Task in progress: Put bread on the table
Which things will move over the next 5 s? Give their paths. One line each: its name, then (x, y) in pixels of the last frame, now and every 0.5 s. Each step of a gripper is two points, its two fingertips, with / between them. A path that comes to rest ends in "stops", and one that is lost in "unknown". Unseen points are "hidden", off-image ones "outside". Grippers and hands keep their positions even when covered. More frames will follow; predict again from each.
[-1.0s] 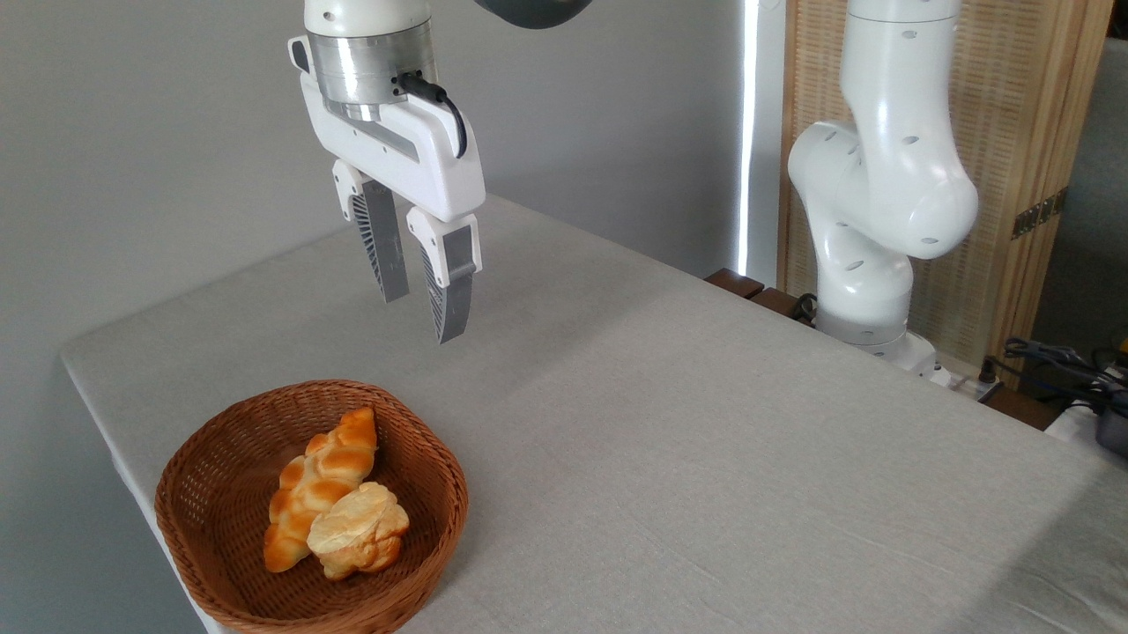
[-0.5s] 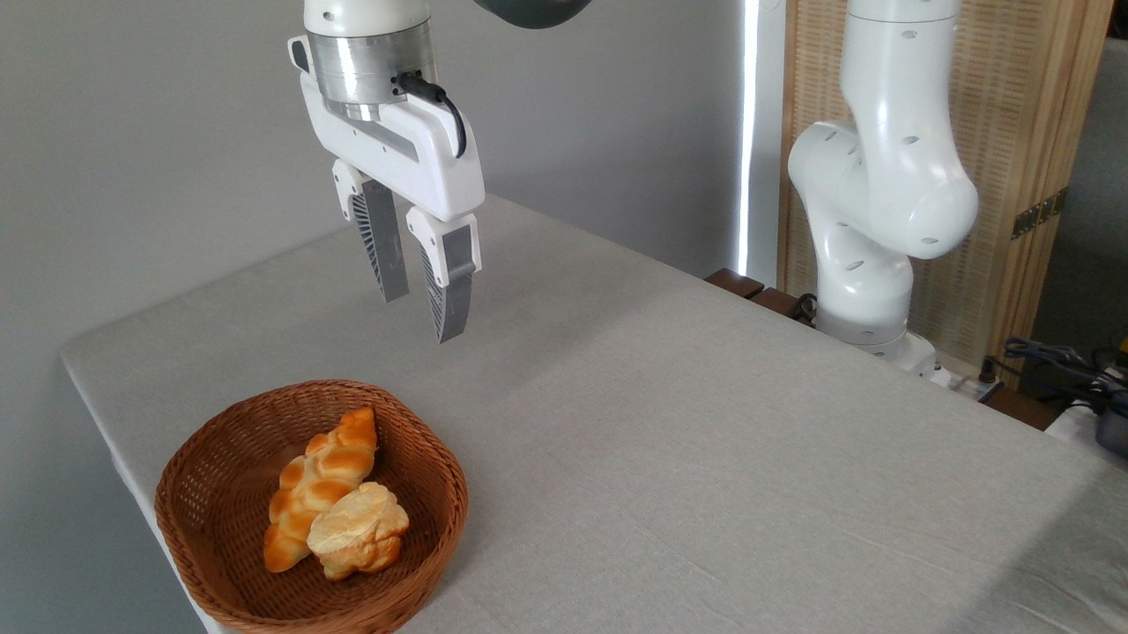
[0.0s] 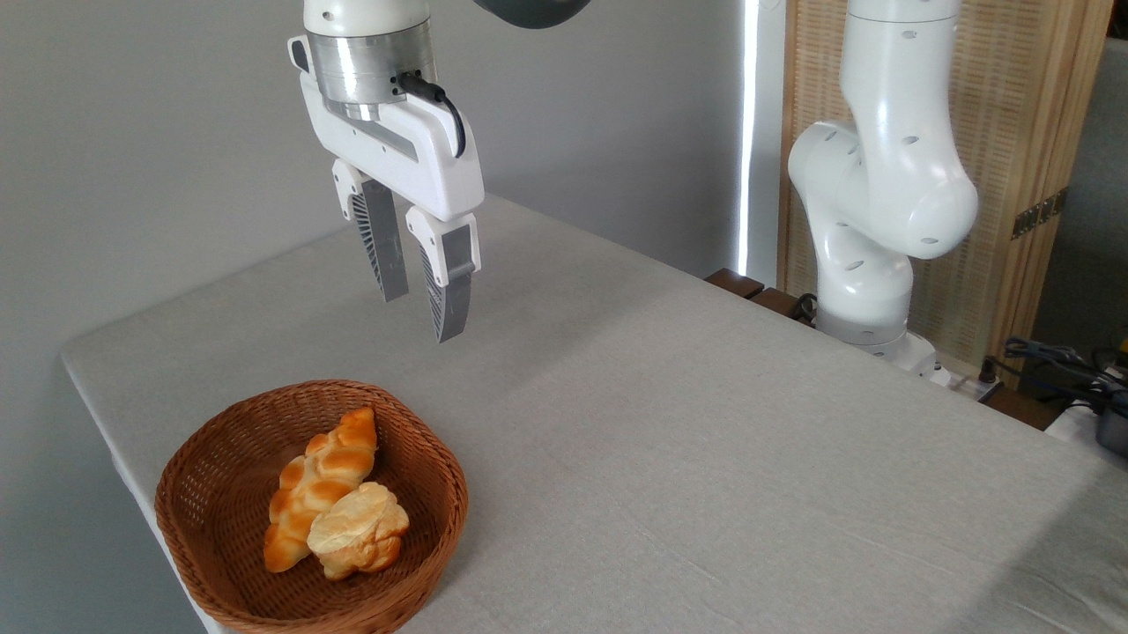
robot gripper: (397, 298)/(449, 338) (397, 298)/(449, 338) (397, 298)/(449, 340) (397, 299)/(449, 340) (397, 299)/(449, 340) (397, 299)/(450, 340) (401, 298)/(455, 338) (396, 300)/(449, 342) (371, 345)/(425, 390) (346, 428)/(394, 473) (343, 495)/(379, 541)

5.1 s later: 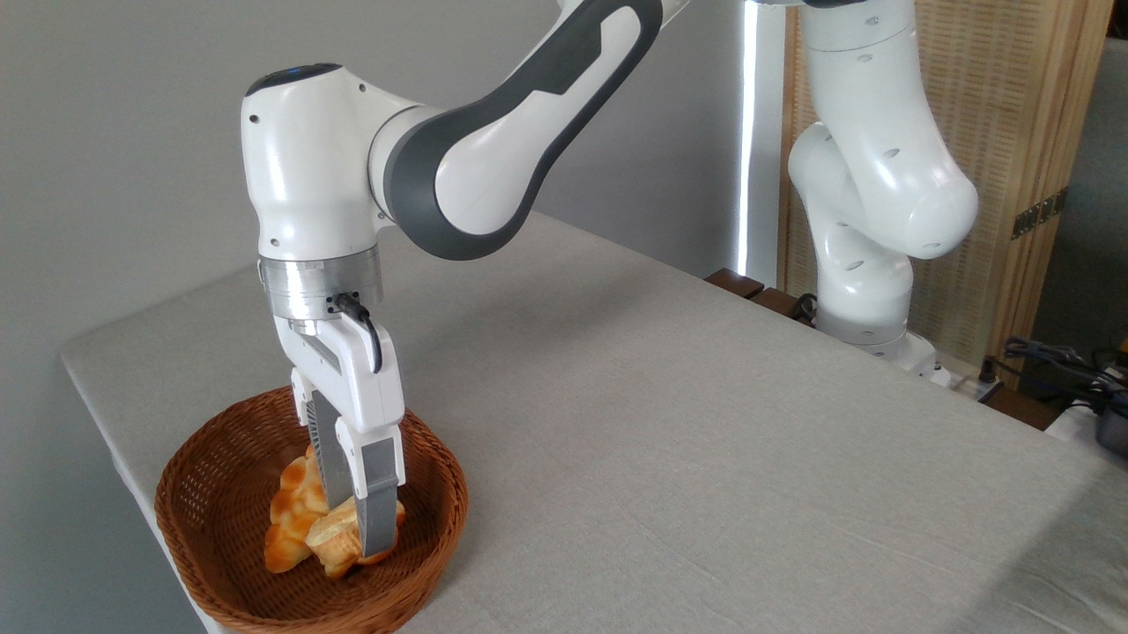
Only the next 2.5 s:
round puffy bread roll: (356, 528) (356, 527) (356, 528) (354, 456) (438, 434) (504, 416)
robot gripper: (344, 507)/(377, 553) (344, 511)/(377, 557) (346, 511)/(365, 537) (342, 435)/(365, 458) (423, 413)/(451, 436) (488, 396)/(520, 419)

